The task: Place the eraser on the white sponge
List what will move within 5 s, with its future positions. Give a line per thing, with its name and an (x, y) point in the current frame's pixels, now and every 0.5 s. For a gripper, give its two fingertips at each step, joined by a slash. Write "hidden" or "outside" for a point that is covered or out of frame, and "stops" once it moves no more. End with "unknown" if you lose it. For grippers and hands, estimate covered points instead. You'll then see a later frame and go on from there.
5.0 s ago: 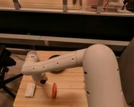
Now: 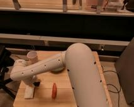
robot's right gripper: (40, 83)/(35, 87) (41, 82)/(34, 87) (40, 82)/(35, 87) (41, 81)/(34, 87) (40, 82)/(35, 87) (39, 83)/(35, 86) (39, 83)/(35, 86) (39, 83)/(35, 87) (38, 84)/(36, 86) (38, 84)/(36, 86) (39, 84)/(36, 87)

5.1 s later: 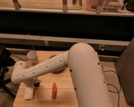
black eraser: (37, 85) (37, 85) (37, 86) (36, 86) (36, 87) (36, 87) (36, 88) (36, 88) (36, 89) stops
white sponge: (29, 93) (29, 93) (29, 94) (29, 94) (29, 95) (29, 95) (29, 96) (29, 96) (28, 97) (28, 98) (28, 98)
robot's right gripper: (40, 83)/(35, 87) (41, 83)/(34, 89) (38, 86)/(37, 87) (38, 87)/(37, 88) (37, 88)/(37, 89) (37, 89)/(36, 90) (36, 90)/(35, 91) (36, 90)/(35, 92) (37, 90)/(35, 91) stops

